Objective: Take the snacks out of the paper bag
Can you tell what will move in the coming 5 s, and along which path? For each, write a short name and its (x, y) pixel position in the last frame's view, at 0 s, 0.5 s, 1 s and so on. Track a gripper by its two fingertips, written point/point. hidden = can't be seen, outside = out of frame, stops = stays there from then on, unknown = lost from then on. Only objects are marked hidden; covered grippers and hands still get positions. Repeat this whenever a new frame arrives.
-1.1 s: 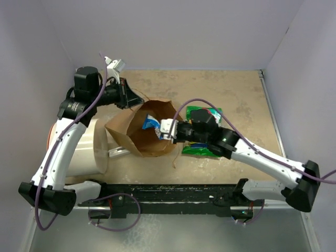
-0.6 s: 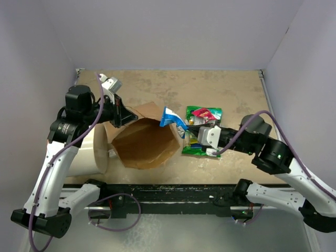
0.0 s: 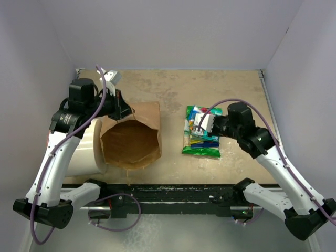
brown paper bag: (131, 135) (134, 132) (136, 131) (137, 131) (138, 130) (147, 121) (163, 101) (150, 89) (142, 86) stops
blue and white snack packet: (200, 120) (200, 133) (202, 130) stops
robot's left gripper: (135, 110)/(135, 110) (137, 102)/(137, 102) (139, 100)/(139, 100) (140, 100)/(140, 100) (141, 100)/(141, 100) (153, 81)/(153, 81) (155, 64)/(155, 64) (133, 61)/(134, 59) (114, 64)/(123, 50) (100, 73)/(119, 67) (70, 89)/(95, 98)
robot's right gripper: (206, 122)/(206, 122) (206, 135)/(206, 135) (208, 134)/(208, 134) (210, 136)/(210, 134) (211, 141)/(212, 131) (208, 113)/(219, 97) (209, 94)/(229, 91) (212, 92)/(232, 93) (215, 91)/(234, 92) (223, 92)/(244, 94) (251, 95)/(278, 93)

